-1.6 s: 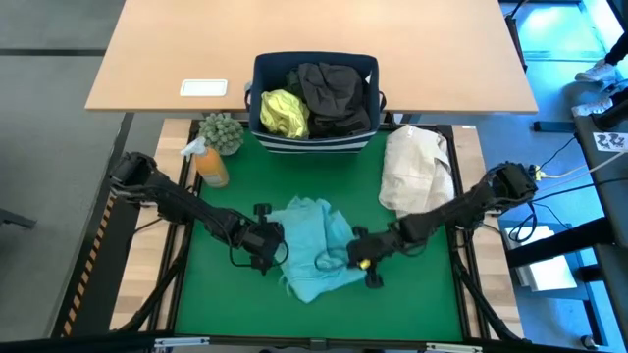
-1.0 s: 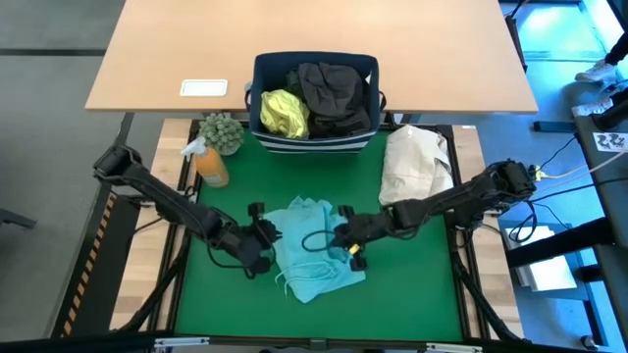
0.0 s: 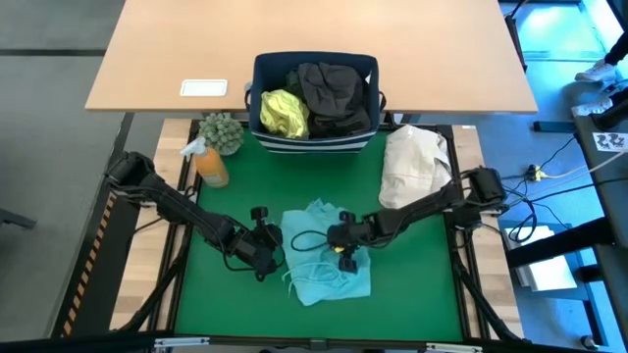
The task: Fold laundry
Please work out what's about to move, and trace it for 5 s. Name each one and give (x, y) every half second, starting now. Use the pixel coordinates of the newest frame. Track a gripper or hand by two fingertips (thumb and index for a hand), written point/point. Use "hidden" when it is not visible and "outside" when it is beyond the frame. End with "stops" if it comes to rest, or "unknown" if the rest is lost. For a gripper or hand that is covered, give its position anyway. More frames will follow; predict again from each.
turquoise shorts: (325, 253) (344, 257) (364, 262) (365, 261) (402, 271) (404, 271) (409, 272) (411, 272) (417, 272) (421, 276) (422, 277)
robot's left gripper: (282, 236)/(283, 238) (282, 237)/(282, 238) (283, 237)/(283, 239) (283, 237)/(283, 238) (283, 236)/(284, 238) (283, 237)/(284, 239) (282, 241)/(282, 243) (282, 241)/(282, 243) (282, 241)/(282, 243) (282, 241)/(283, 243) (295, 240)/(295, 242)
robot's right gripper: (334, 250)/(334, 250) (368, 256)/(368, 256) (329, 246)/(329, 246) (334, 259)/(334, 259) (378, 266)/(378, 266) (347, 247)/(347, 247) (380, 232)/(380, 232) (361, 247)/(361, 247) (386, 258)/(386, 258) (383, 276)/(383, 276) (359, 246)/(358, 243)

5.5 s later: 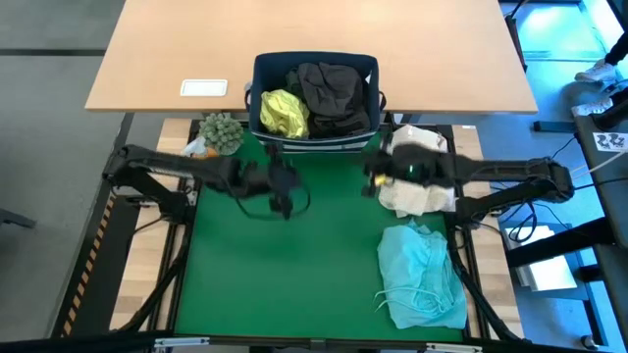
dark gray shorts: (334, 99) (334, 99) (334, 99) (334, 99) (336, 94) (339, 86) (341, 123) (355, 184) (364, 244) (342, 265) (317, 254)
human hand: outside outside (390, 343)/(378, 310) (389, 334)/(377, 304) (387, 330)/(375, 305) outside outside outside outside outside outside
robot's left gripper: (299, 167)/(299, 168) (291, 116)/(293, 123) (295, 118)/(297, 127) (299, 126)/(300, 135) (297, 127)/(299, 136) (293, 129)/(294, 137) (287, 136)/(289, 144) (283, 130)/(286, 138) (278, 103)/(281, 112) (275, 119)/(278, 131) (275, 160)/(276, 171)
robot's right gripper: (347, 156)/(348, 153) (347, 119)/(351, 110) (336, 111)/(340, 96) (340, 109)/(343, 95) (337, 77)/(338, 76) (345, 54)/(345, 53) (368, 134)/(368, 134) (394, 193)/(393, 193) (392, 220)/(392, 220) (343, 231)/(343, 231) (318, 196)/(318, 196)

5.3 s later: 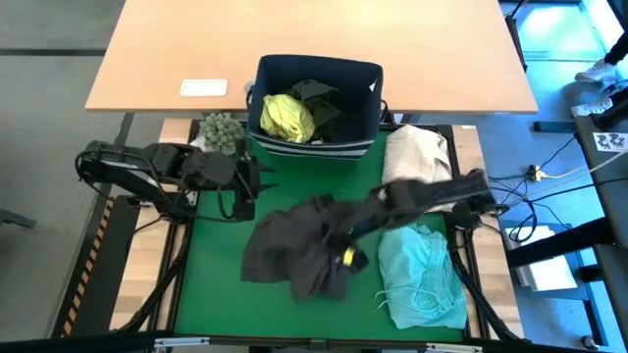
robot's left gripper: (278, 174)/(278, 184) (277, 198)/(277, 208) (279, 225)/(278, 234) (283, 227)/(284, 236) (283, 225)/(284, 233) (283, 228)/(284, 237) (283, 228)/(284, 237) (287, 223)/(288, 232) (300, 243)/(299, 252) (305, 240)/(304, 249) (303, 238)/(303, 247)
robot's right gripper: (315, 243)/(315, 243) (310, 286)/(309, 285) (311, 264)/(309, 260) (304, 262)/(302, 254) (303, 265)/(301, 259) (311, 270)/(310, 266) (331, 246)/(331, 242) (329, 238)/(329, 235) (312, 231)/(312, 228) (314, 238)/(315, 220) (337, 233)/(340, 213)

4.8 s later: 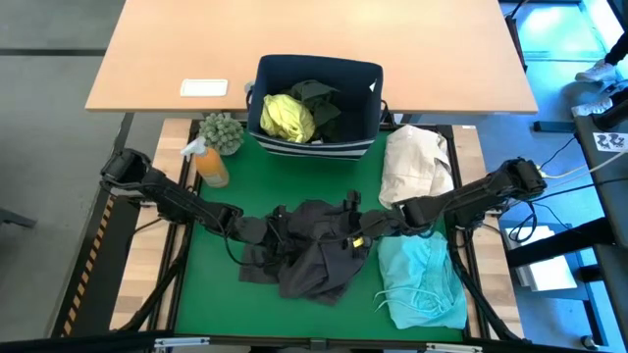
dark gray shorts: (307, 252) (307, 252) (306, 254) (304, 255) (302, 257) (297, 256) (292, 256) (287, 255) (282, 257) stops
robot's left gripper: (304, 241)/(303, 249) (303, 237)/(303, 246) (300, 248)/(299, 257) (298, 274)/(293, 285) (301, 258)/(299, 268) (283, 239)/(284, 248) (268, 235)/(271, 243) (280, 228)/(282, 236) (296, 242)/(296, 252) (313, 255)/(311, 267) (311, 261)/(310, 262)
robot's right gripper: (324, 236)/(326, 214) (356, 231)/(360, 212) (343, 240)/(345, 223) (332, 253)/(327, 236) (328, 263)/(320, 245) (334, 254)/(330, 235) (349, 257)/(348, 238) (329, 256)/(327, 247) (313, 257)/(312, 255) (312, 256)/(312, 255) (320, 257)/(318, 250)

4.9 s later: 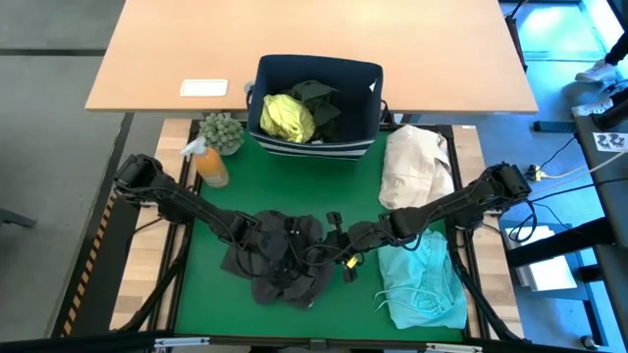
dark gray shorts: (282, 258) (285, 259) (274, 271) (274, 270) (274, 270) (275, 271) (278, 267) (296, 245) (307, 226) stops
robot's left gripper: (312, 256)/(311, 262) (308, 259)/(308, 259) (283, 289)/(283, 289) (270, 264)/(270, 264) (268, 260)/(268, 260) (269, 262)/(269, 262) (276, 274)/(276, 274) (286, 264)/(286, 266) (273, 236)/(273, 238) (275, 233)/(276, 235) (273, 214)/(278, 228)
robot's right gripper: (315, 258)/(313, 252) (335, 252)/(334, 237) (336, 257)/(334, 240) (325, 272)/(321, 254) (311, 247)/(313, 232) (304, 251)/(304, 243) (313, 221)/(313, 221) (329, 195)/(329, 195) (343, 181)/(343, 181) (350, 188)/(350, 188) (346, 194)/(346, 194)

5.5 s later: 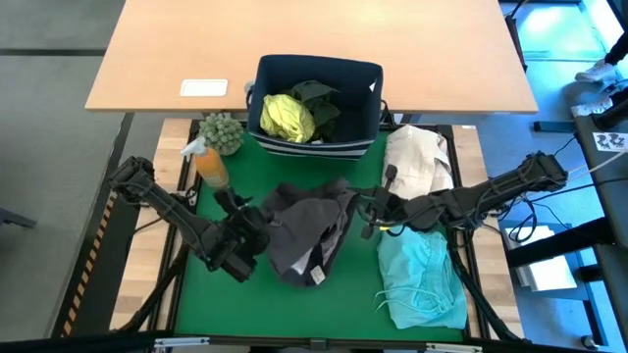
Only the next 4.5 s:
robot's left gripper: (253, 199)/(261, 214) (267, 196)/(276, 212) (324, 240)/(330, 258) (316, 244)/(319, 259) (301, 236)/(305, 251) (272, 218)/(278, 231) (270, 216)/(278, 229) (279, 236)/(287, 250) (276, 237)/(276, 250) (278, 225)/(278, 235)
robot's right gripper: (346, 190)/(346, 190) (342, 190)/(342, 190) (342, 188)/(342, 188) (341, 188)/(341, 188) (341, 188)/(341, 188) (340, 191)/(340, 191) (333, 205)/(333, 205) stops

